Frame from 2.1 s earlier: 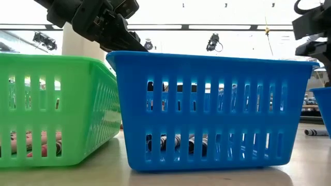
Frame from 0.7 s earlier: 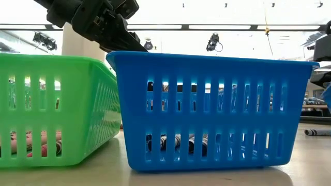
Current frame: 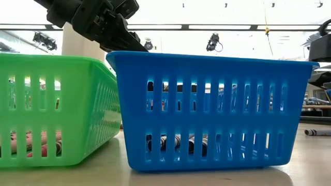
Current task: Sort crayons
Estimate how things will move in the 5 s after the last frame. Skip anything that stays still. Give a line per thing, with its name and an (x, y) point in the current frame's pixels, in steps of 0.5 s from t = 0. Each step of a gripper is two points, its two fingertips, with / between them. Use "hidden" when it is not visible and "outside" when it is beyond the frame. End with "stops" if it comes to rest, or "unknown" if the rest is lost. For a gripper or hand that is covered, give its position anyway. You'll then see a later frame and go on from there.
black crayon: (319, 133) (315, 131) hidden hidden hidden hidden (216, 145) (223, 145) stops
robot's left gripper: (153, 59)/(148, 55) (152, 59)/(148, 55) (151, 59)/(146, 53) (152, 58)/(147, 52) (152, 58)/(148, 51) (151, 61)/(148, 53) (130, 97)/(120, 97) (135, 122)/(125, 125) (128, 129)/(127, 129) (135, 107)/(135, 107) (142, 93)/(142, 93)
robot's right gripper: outside outside/(330, 133) (298, 102)/(296, 102) (262, 89)/(259, 90) (215, 52)/(211, 52) (195, 69)/(183, 68) (189, 72)/(184, 70) (205, 73)/(199, 72) (211, 74)/(204, 73) (217, 82)/(211, 80) (206, 75)/(203, 74)

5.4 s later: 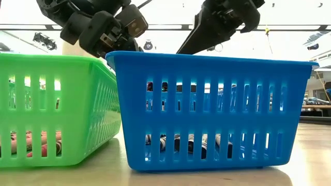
pink crayon: (151, 86) hidden hidden hidden (310, 35) hidden hidden hidden hidden hidden hidden
robot's left gripper: (156, 76)/(156, 76) (164, 64)/(164, 64) (166, 61)/(165, 61) (167, 64)/(163, 57) (167, 64)/(163, 57) (167, 65)/(163, 58) (165, 68)/(161, 61) (164, 70)/(160, 64) (155, 59)/(148, 50) (145, 72)/(138, 68) (142, 76)/(135, 72)
robot's right gripper: (180, 56)/(179, 56) (181, 59)/(180, 57) (182, 60)/(181, 59) (224, 63)/(222, 63) outside/(326, 26) outside outside (293, 64)/(286, 69) (235, 66)/(232, 69) (201, 95)/(200, 94) (187, 112)/(188, 111)

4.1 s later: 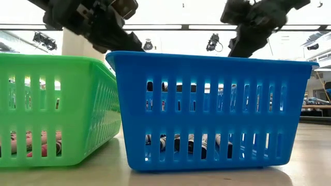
robot's left gripper: (152, 59)/(145, 52) (144, 73)/(137, 69) (142, 76)/(136, 72) (142, 76)/(136, 73) (140, 79)/(133, 76) (141, 83)/(137, 81) (150, 78)/(146, 75) (154, 73)/(153, 67) stops
robot's right gripper: (227, 66)/(225, 68) (197, 100)/(197, 99) (187, 117)/(188, 115) (189, 121)/(190, 119) (199, 126)/(198, 126) (191, 105)/(191, 105) (201, 84)/(201, 85) (291, 60)/(288, 63) outside outside (274, 61)/(270, 63)

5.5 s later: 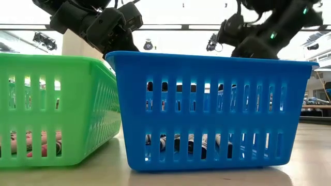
robot's left gripper: (153, 74)/(152, 69) (153, 74)/(152, 69) (152, 75)/(151, 70) (152, 75)/(151, 70) (151, 76)/(150, 72) (151, 77)/(149, 73) (151, 76)/(149, 72) (151, 76)/(150, 72) (152, 75)/(150, 71) (147, 79)/(145, 75) (143, 84)/(140, 80)
robot's right gripper: (217, 94)/(217, 94) (199, 101)/(200, 101) (195, 122)/(197, 120) (198, 126)/(199, 126) (211, 118)/(211, 118) (247, 78)/(246, 79) outside outside outside/(330, 73) (242, 94)/(239, 94) (204, 114)/(205, 111)

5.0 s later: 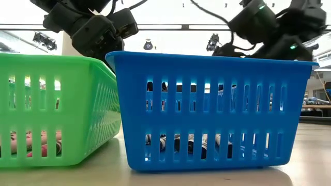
robot's left gripper: (143, 84)/(140, 80) (141, 85)/(138, 82) (140, 86)/(137, 83) (128, 92)/(121, 89) (129, 92)/(122, 88) (129, 92)/(122, 88) (129, 92)/(122, 88) (129, 92)/(122, 88) (130, 91)/(123, 88) (121, 94)/(114, 93) (99, 75)/(88, 74)
robot's right gripper: (204, 114)/(205, 111) (194, 122)/(196, 119) (197, 127)/(200, 125) (203, 126)/(203, 126) (210, 92)/(210, 93) (280, 62)/(277, 65) outside outside (243, 95)/(241, 98) (190, 112)/(192, 111) (183, 124)/(188, 121)

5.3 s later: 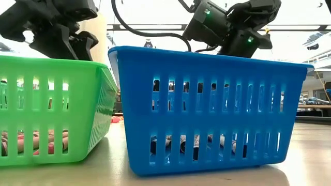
red crayon: hidden hidden (257, 76) (312, 57) hidden hidden hidden hidden hidden hidden hidden
robot's left gripper: (94, 73)/(82, 72) (94, 60)/(81, 58) (104, 33)/(90, 28) (108, 34)/(96, 29) (106, 31)/(97, 26) (94, 40)/(88, 33) (84, 44)/(82, 39) (87, 45)/(87, 42) stops
robot's right gripper: (188, 126)/(191, 124) (203, 118)/(203, 117) (253, 71)/(252, 72) outside outside (277, 52)/(272, 59) (253, 41)/(250, 46) (258, 25)/(256, 29) (253, 43)/(253, 48) (252, 55)/(253, 59) (252, 55)/(253, 59)

